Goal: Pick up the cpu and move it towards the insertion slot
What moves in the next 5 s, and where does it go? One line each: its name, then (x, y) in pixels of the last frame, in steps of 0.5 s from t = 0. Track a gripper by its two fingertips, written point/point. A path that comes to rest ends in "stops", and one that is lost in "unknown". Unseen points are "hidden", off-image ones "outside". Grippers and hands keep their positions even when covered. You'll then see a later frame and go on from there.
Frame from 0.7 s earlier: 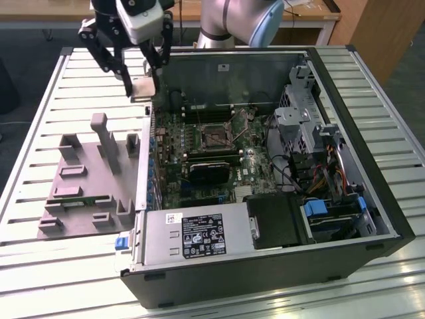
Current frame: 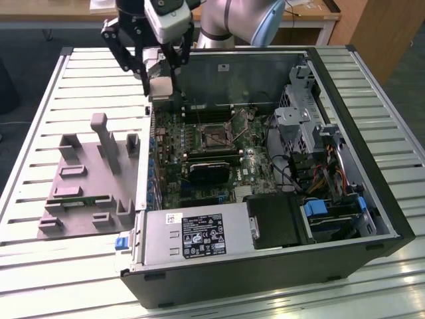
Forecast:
square silver CPU: (161, 88) (173, 87) (185, 87) (197, 86) (209, 86) (220, 86) (225, 85) (228, 83) (232, 82) (234, 80) (233, 77)
black robot gripper: (147, 94)/(175, 90) (159, 94)/(187, 90) (172, 93)/(199, 89) (184, 92)/(212, 89) (196, 92)/(223, 89) (206, 91)/(234, 88) (211, 90)/(238, 87) (215, 89)/(242, 86) (218, 87)/(245, 85) (221, 86)/(247, 83) (220, 83)/(246, 80)

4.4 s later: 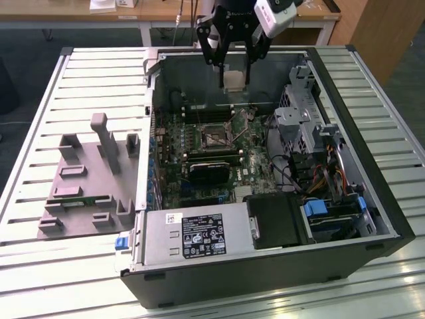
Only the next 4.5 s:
square silver CPU: (234, 81) (233, 78) (232, 75) (231, 72) (230, 69) (229, 67) (228, 66) stops
black robot gripper: (221, 86)/(248, 84) (221, 83)/(247, 81) (220, 80)/(245, 77) (219, 77)/(244, 74) (218, 74)/(243, 71) (218, 73)/(242, 70) (217, 72)/(240, 69) (216, 71)/(239, 68) stops

